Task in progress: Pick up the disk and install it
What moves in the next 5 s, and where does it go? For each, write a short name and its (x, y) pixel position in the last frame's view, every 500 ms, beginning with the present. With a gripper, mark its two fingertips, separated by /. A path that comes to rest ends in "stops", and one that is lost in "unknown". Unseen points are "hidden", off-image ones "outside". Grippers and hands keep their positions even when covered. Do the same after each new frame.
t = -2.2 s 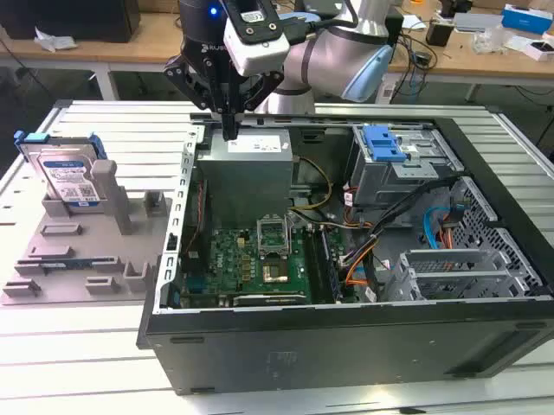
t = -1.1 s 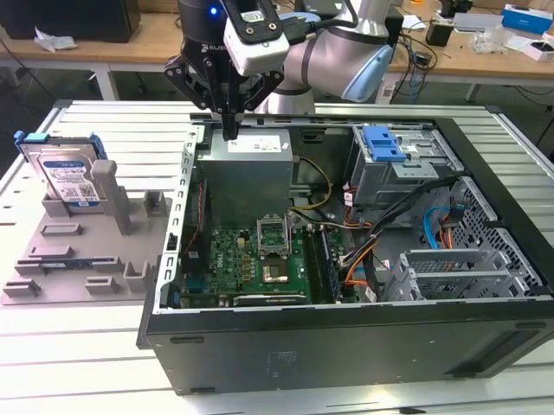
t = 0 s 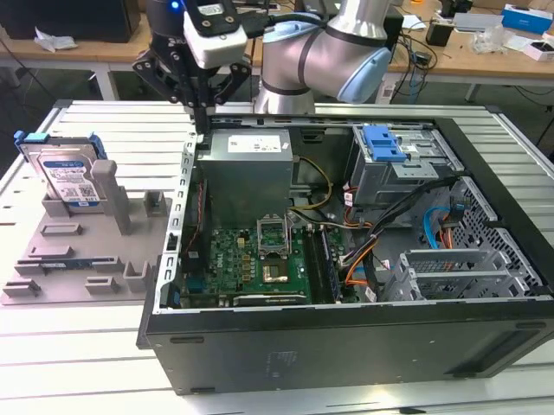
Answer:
gripper: (206, 129)/(205, 129) (191, 125)/(190, 125) (173, 123)/(173, 123) (154, 120)/(154, 120) (138, 117)/(138, 117) (123, 114)/(123, 114) (113, 112)/(113, 111) (101, 108)/(101, 108) (90, 105)/(90, 105) (81, 103)/(81, 103) (81, 103)/(81, 103)

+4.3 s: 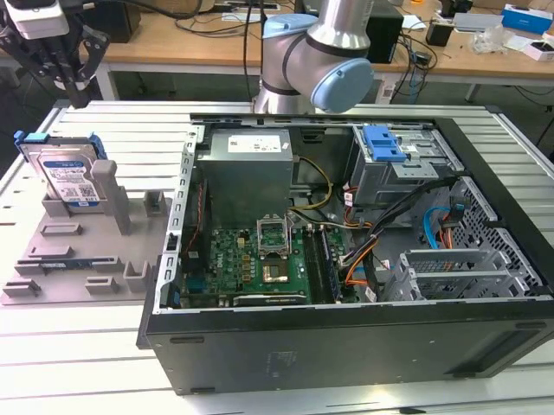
gripper: (82, 104)/(82, 104) (81, 103)/(81, 103) (81, 103)/(81, 103) (81, 103)/(80, 103) (81, 103)/(80, 103) (80, 103)/(80, 103) (80, 103)/(79, 103) (79, 104)/(79, 104) (79, 104)/(78, 104) (78, 105)/(78, 105) (84, 105)/(71, 108)

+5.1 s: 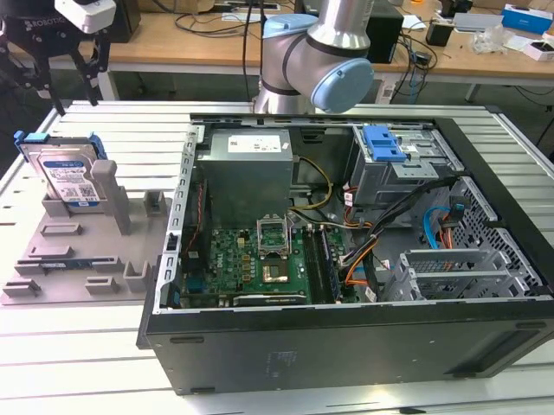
gripper: (86, 104)/(69, 109) (91, 102)/(62, 111) (90, 102)/(62, 112) (89, 103)/(63, 114) (88, 103)/(65, 116) (87, 104)/(68, 118) (87, 105)/(70, 120) (87, 106)/(73, 121) (87, 107)/(75, 122) (88, 106)/(75, 121) (89, 103)/(77, 118)

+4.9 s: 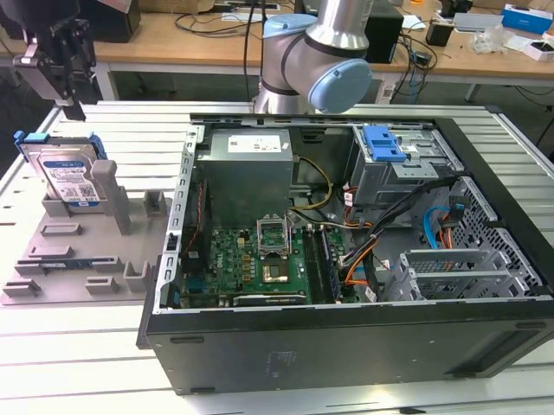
gripper: (89, 103)/(77, 118) (87, 104)/(77, 118) (74, 106)/(62, 121) (60, 109)/(48, 123) (52, 111)/(40, 126) (47, 115)/(35, 130) (44, 119)/(32, 134) (44, 120)/(33, 135) (45, 122)/(34, 137) (44, 125)/(33, 140) (45, 128)/(34, 143)

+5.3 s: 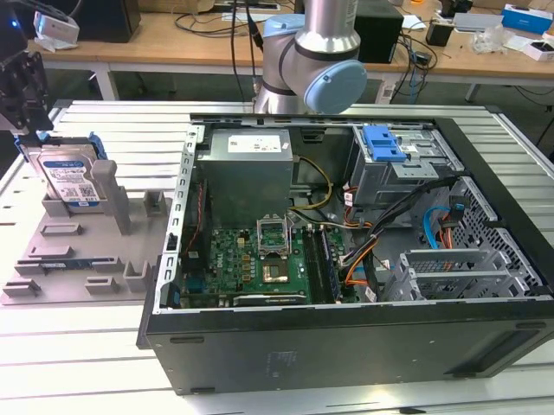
gripper: (45, 129)/(34, 145) (47, 133)/(36, 149) (48, 136)/(38, 152) (50, 141)/(39, 156) (51, 143)/(40, 158) (52, 146)/(41, 161) stops

